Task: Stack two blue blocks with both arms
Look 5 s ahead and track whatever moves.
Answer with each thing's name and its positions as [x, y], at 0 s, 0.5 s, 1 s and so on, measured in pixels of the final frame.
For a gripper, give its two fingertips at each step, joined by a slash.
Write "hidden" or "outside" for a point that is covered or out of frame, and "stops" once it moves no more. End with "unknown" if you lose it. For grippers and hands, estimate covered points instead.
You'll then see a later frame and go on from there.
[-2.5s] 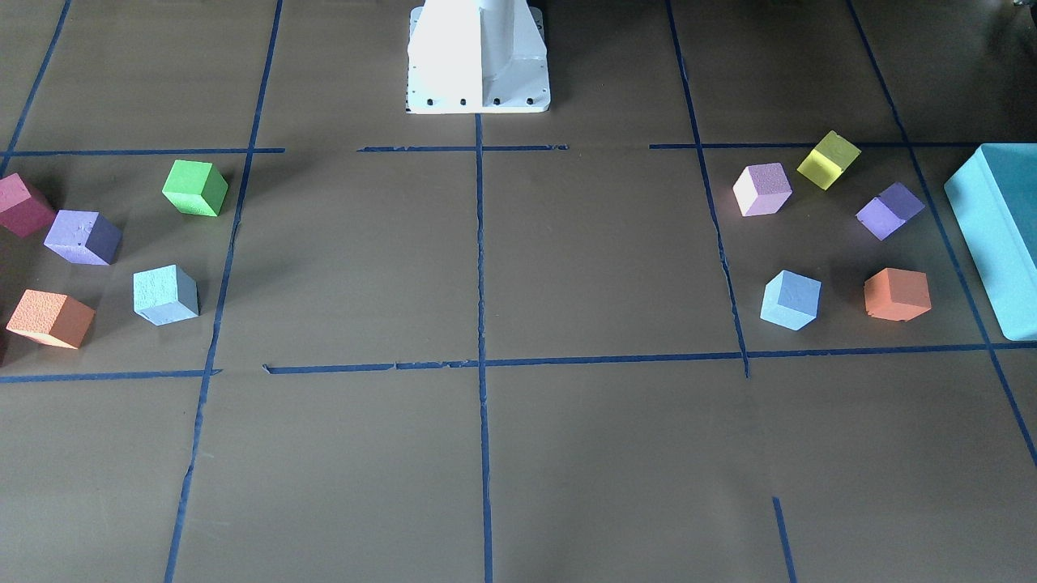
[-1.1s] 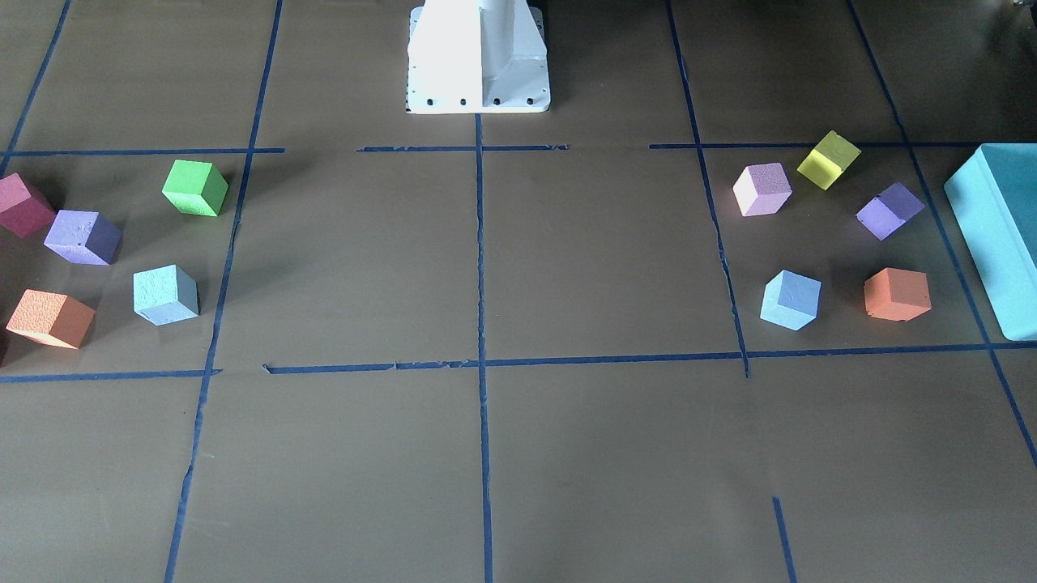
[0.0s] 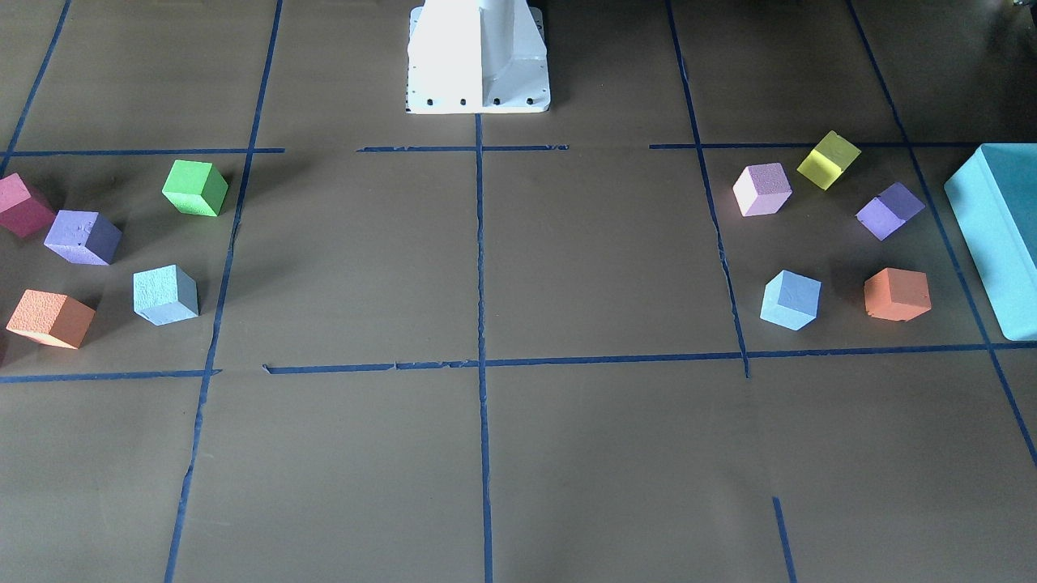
light blue block: [165, 295] [165, 295] [165, 295] [165, 295] [165, 295] [170, 290] [189, 281] [303, 273] [416, 266] [470, 264] [474, 268]
robot's right gripper: outside [115, 263]/[43, 275] [169, 277]/[102, 289] [188, 283]/[124, 295] [198, 292]/[138, 303] [190, 295]/[151, 302] [208, 277]/[170, 286] [318, 262]/[281, 268] [454, 262]/[419, 262] [492, 265]/[459, 263] [492, 270]/[459, 268]

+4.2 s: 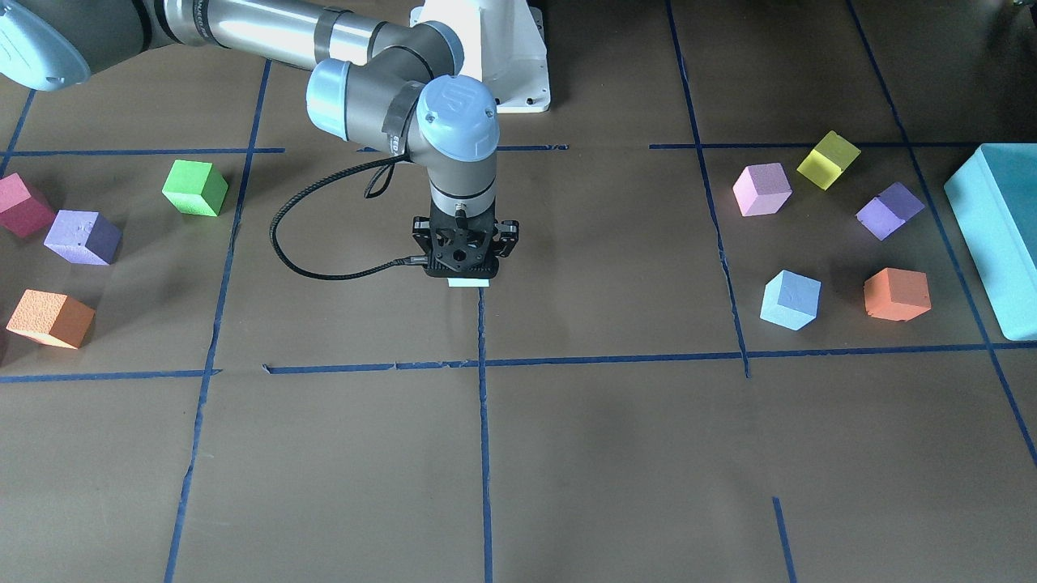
robot's left gripper: outside outside outside outside outside outside [1032, 215]/[962, 198] [922, 257]/[858, 238] [857, 285]/[800, 268] [836, 303]/[780, 286] [819, 303]/[767, 287]
robot's right gripper: [484, 264]/[450, 263] [492, 267]/[459, 265] [496, 274]/[458, 272] [507, 273]/[453, 271] [509, 251]/[450, 250] [466, 222]/[398, 217] [308, 252]/[230, 251] [127, 281]/[37, 289] [14, 284]/outside outside outside

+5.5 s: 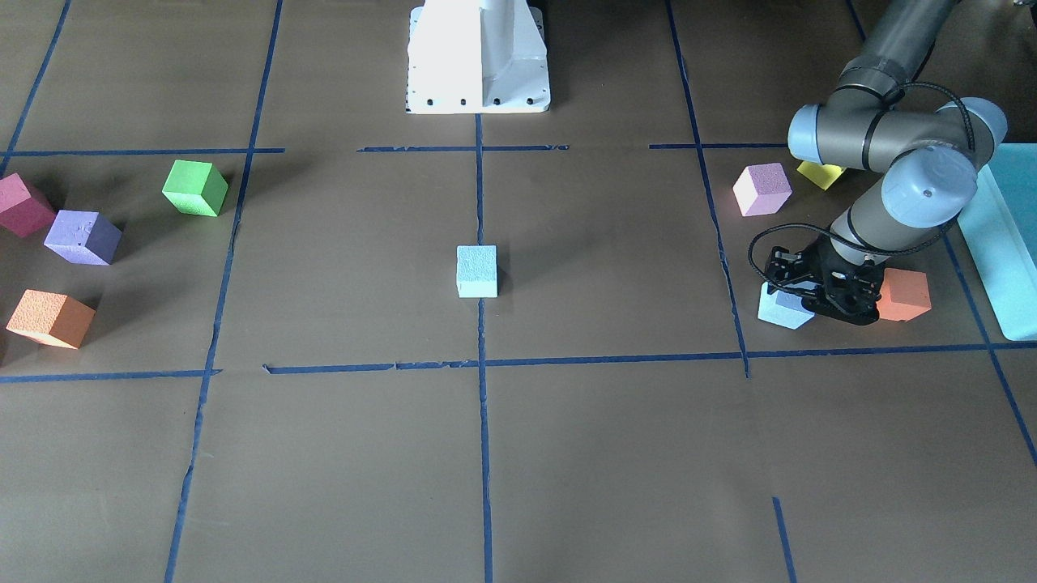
light blue block: [791, 300] [753, 273] [714, 248] [637, 246] [560, 244] [484, 241] [477, 246] [476, 250] stops
robot's left gripper: [805, 301]/[768, 290] [792, 276]/[759, 268] [729, 239]/[692, 234] [638, 224]/[601, 220] [549, 214]/[513, 211] [495, 231]/[461, 229] [492, 244]/[458, 244] [493, 244]/[460, 245] [493, 245]/[460, 245] [492, 249]/[455, 250] [502, 246]/[441, 249]

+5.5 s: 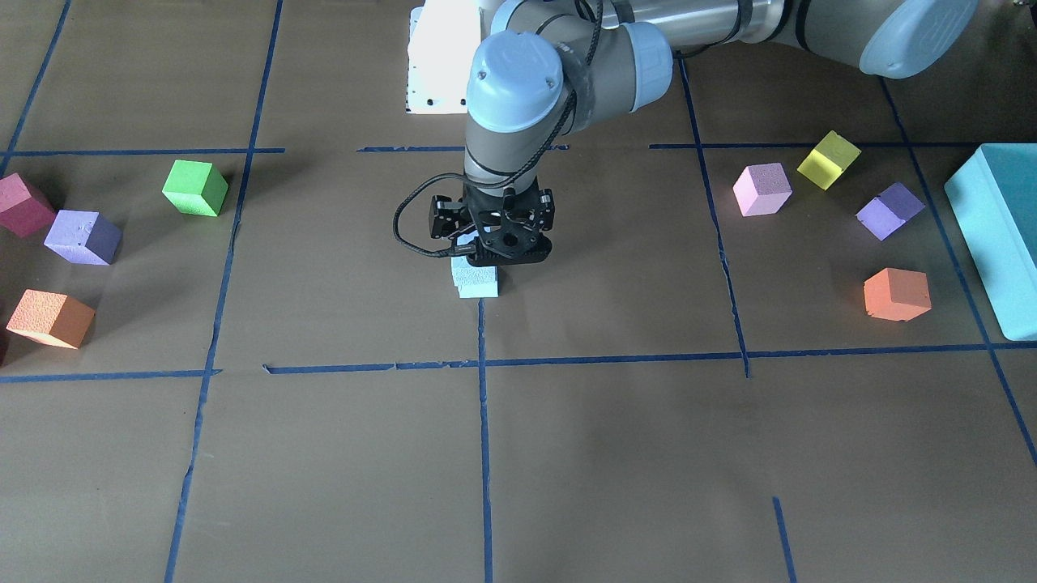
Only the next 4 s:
robot's left gripper: [519, 241]/[455, 245] [618, 211]/[553, 209] [799, 204]/[729, 195] [1029, 219]/[954, 207] outside outside outside stops

